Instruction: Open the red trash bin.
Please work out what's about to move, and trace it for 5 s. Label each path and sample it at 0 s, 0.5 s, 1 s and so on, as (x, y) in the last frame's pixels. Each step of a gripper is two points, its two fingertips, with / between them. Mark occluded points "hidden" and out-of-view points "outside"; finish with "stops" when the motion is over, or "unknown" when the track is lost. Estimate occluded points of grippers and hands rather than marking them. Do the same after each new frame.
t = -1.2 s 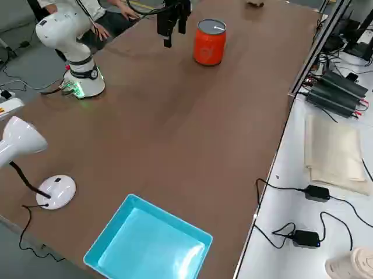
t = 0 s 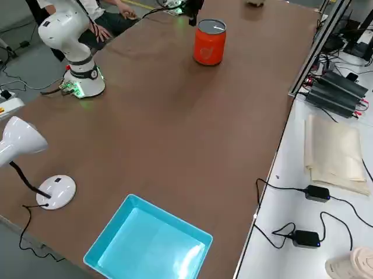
black robot gripper: (192, 25)/(199, 9) (198, 25)/(207, 12) (203, 25)/(216, 15) (208, 25)/(224, 17) (206, 27)/(222, 21) (204, 27)/(222, 22) (204, 27)/(221, 22) (203, 26)/(220, 20) (201, 22)/(215, 16) (199, 18)/(211, 12) (175, 30)/(190, 20)

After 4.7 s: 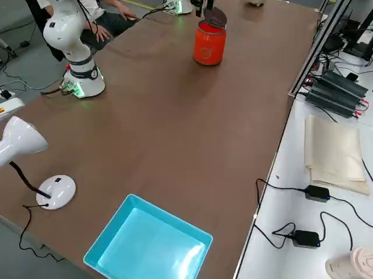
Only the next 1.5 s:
black robot gripper: (198, 16)/(209, 10) (159, 40)/(178, 26) (166, 40)/(183, 26) (172, 41)/(188, 27)

